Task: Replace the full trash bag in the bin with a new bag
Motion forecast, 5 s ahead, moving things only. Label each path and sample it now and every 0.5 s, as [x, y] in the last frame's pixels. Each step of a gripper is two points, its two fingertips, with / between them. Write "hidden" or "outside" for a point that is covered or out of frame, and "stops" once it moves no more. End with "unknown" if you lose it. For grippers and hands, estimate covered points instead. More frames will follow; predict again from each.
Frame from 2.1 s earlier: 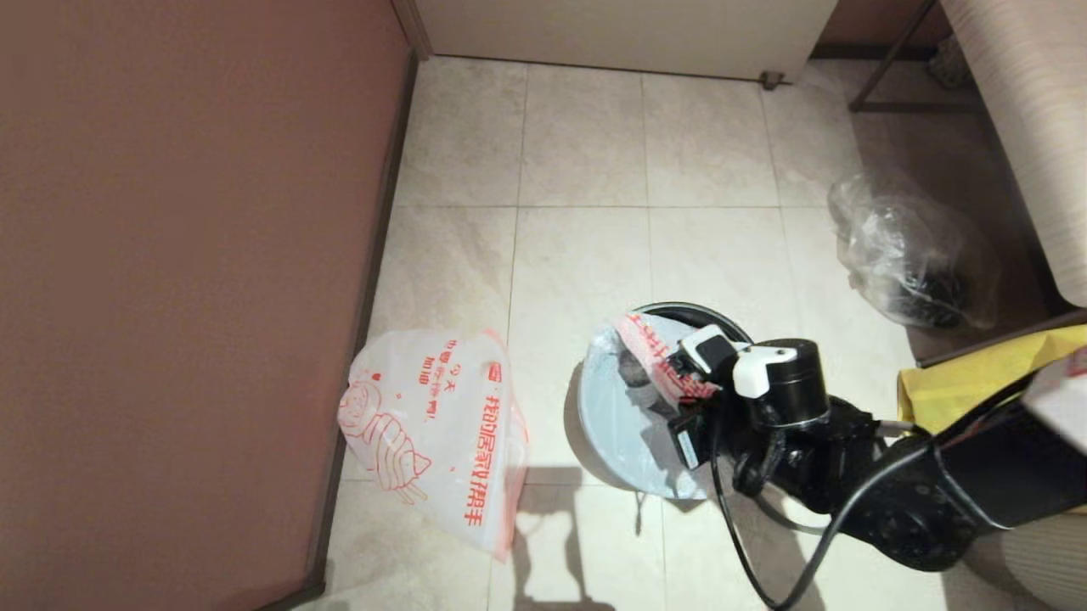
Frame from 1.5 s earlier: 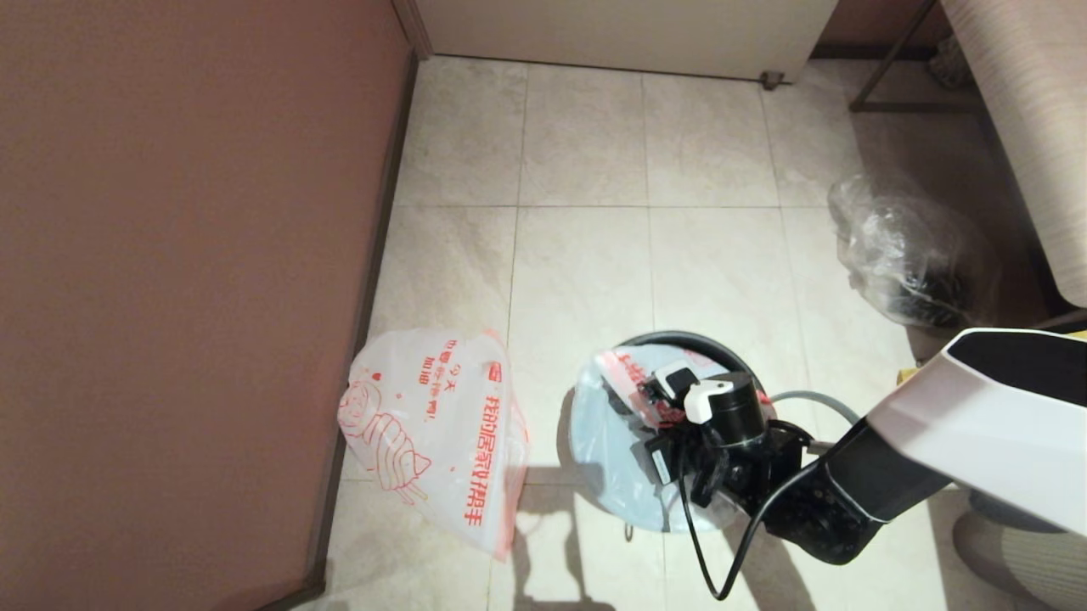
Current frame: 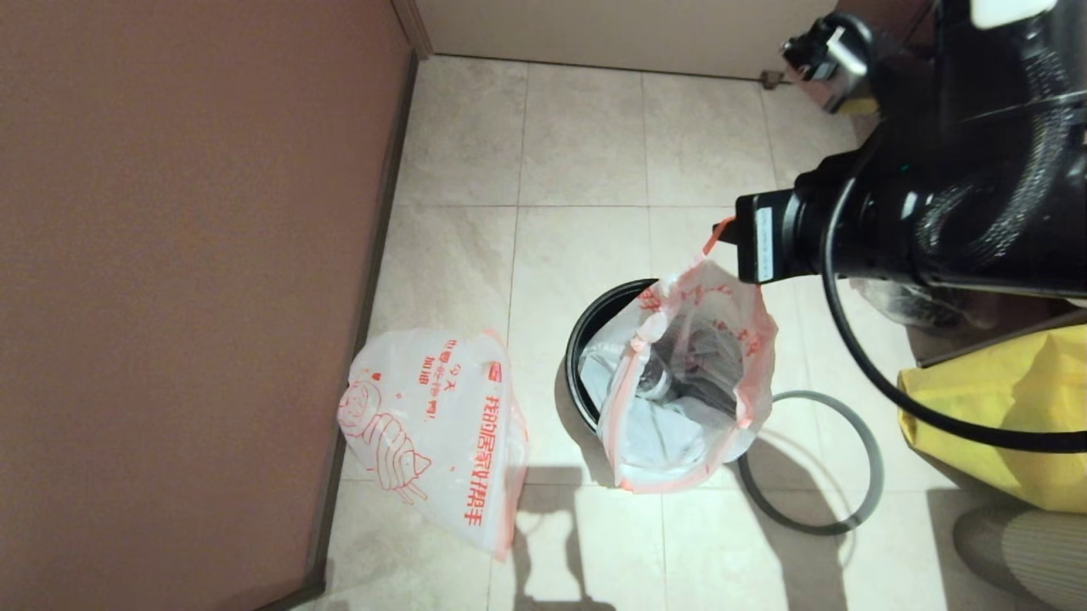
filled white trash bag with red print: [681, 373] [797, 286] [893, 238] [951, 227] [937, 178] [837, 283] [821, 289] [817, 277] [812, 263] stops
robot's right gripper: [719, 223]/[721, 223] [915, 4]/[918, 5] outside outside outside [987, 198]/[1018, 197] [949, 265]/[1030, 259] [954, 307]/[1053, 316] [1012, 368]/[1074, 380] outside outside

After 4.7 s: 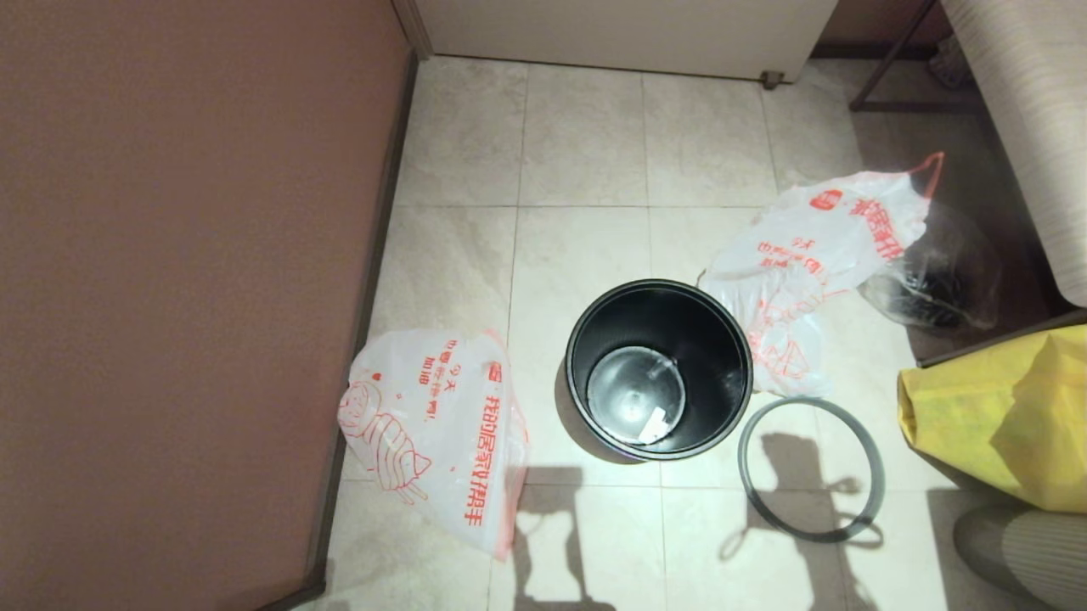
robot's left gripper: outside outside outside outside outside outside outside outside [18, 513]/[21, 514] [191, 381]/[194, 381] [339, 399]/[340, 399]

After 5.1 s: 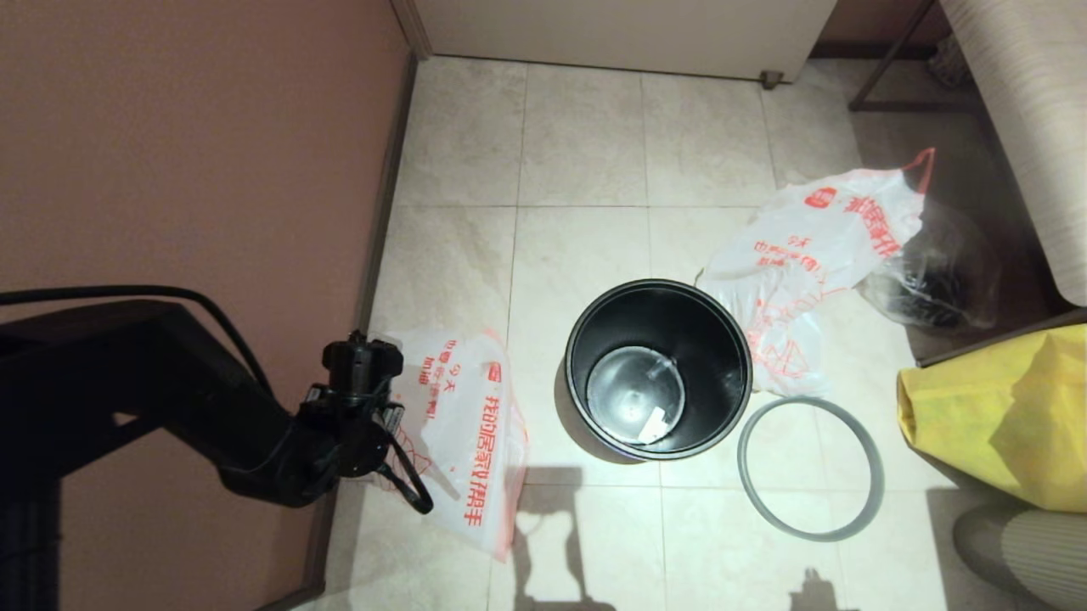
robot's left gripper: [348, 400]/[350, 401] [364, 422]/[400, 426] [340, 396]/[399, 395] [321, 396]/[386, 391] [334, 420]/[396, 414] [410, 458]/[472, 451] [438, 450]/[501, 445] [448, 437]/[510, 435] [451, 436]/[510, 438] [439, 439]/[495, 442] [440, 441]/[456, 442]

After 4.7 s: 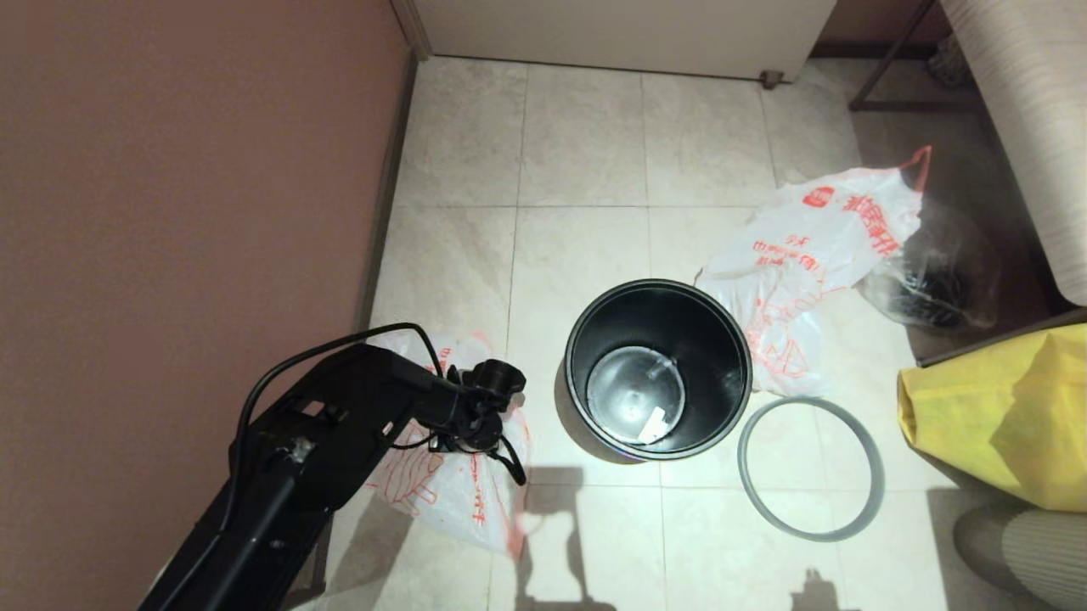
empty white trash bag with red print: [447, 436] [439, 438] [452, 417] [443, 376] [367, 389] [391, 363] [568, 346] [684, 332] [704, 350] [693, 416] [686, 448]
robot's left gripper: [435, 439]/[475, 441] [439, 442]/[440, 442] [416, 404]/[418, 404] [369, 335]/[371, 335] [251, 318]/[253, 318] [340, 222]/[341, 220] [597, 153]/[599, 150] [709, 202]/[710, 199] [750, 279]/[752, 277] [752, 338]/[754, 335] [719, 389]/[721, 387]

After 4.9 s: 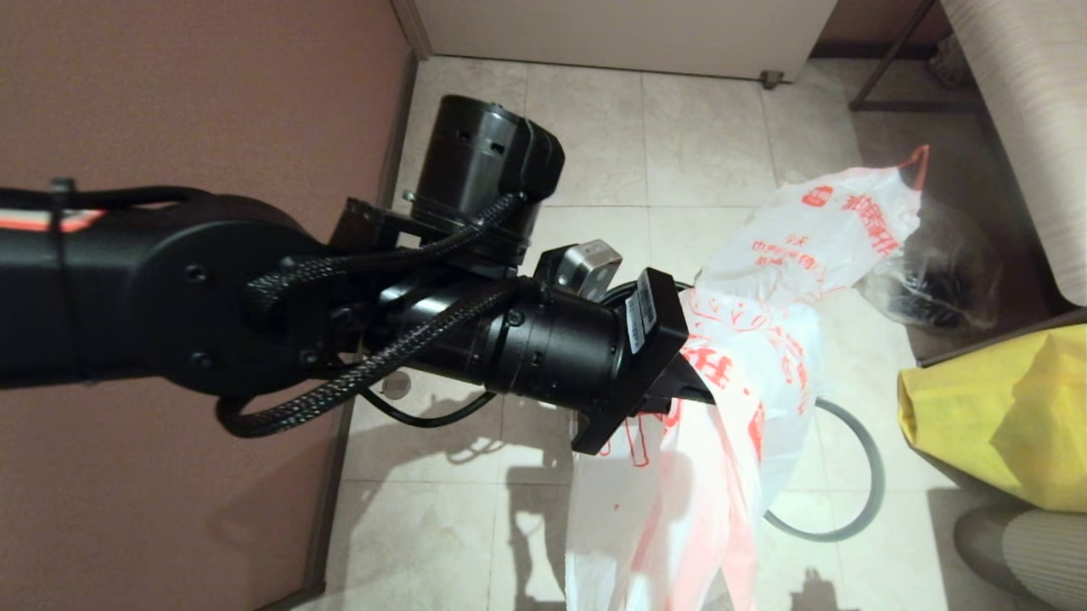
empty white trash bag with red print: [688, 455] [680, 431] [672, 407] [659, 370] [648, 347] [655, 368] stops
robot's left gripper: [741, 403]/[743, 401] [658, 291]/[659, 290] [620, 284]/[621, 283] [579, 237]/[580, 236] [537, 204]/[538, 203] [577, 251]/[578, 250] [592, 230]/[602, 224] [565, 267]/[614, 242] [537, 332]/[588, 313] [562, 366]/[563, 366] [617, 339]/[619, 339]

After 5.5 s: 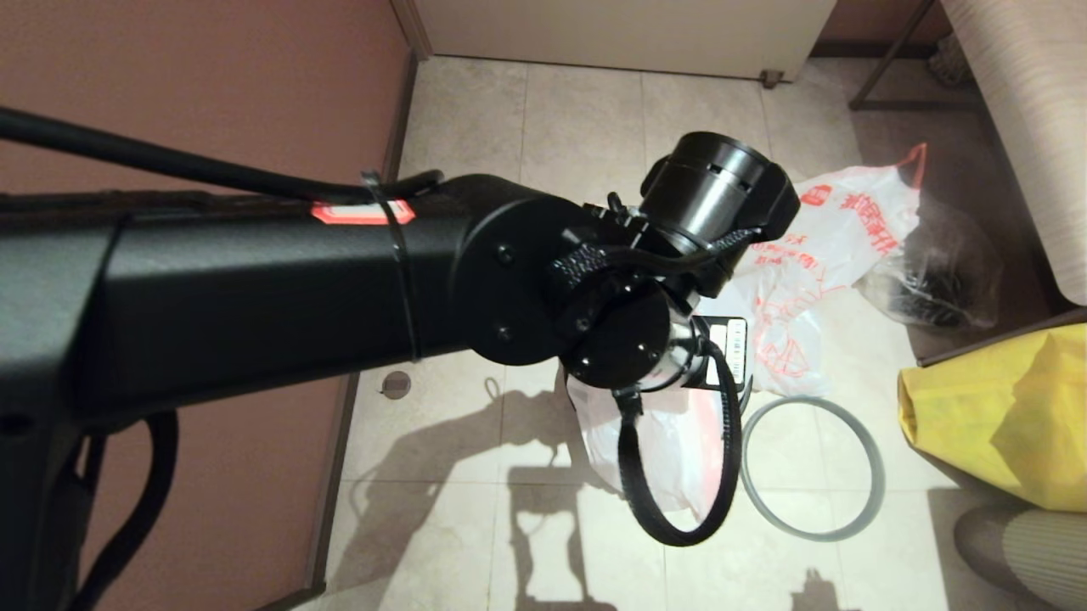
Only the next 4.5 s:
empty white trash bag with red print: [659, 363] [659, 363] [661, 363] [659, 363] [654, 366] [648, 387] [637, 387] stops
robot's left gripper: [671, 353]/[698, 356] [635, 351]/[708, 367] [640, 343]/[722, 370] [589, 340]/[668, 371] [536, 349]/[624, 380] [493, 415]/[581, 447] [463, 391]/[560, 415] [498, 385]/[593, 410] [500, 368]/[581, 389] [528, 362]/[533, 363]

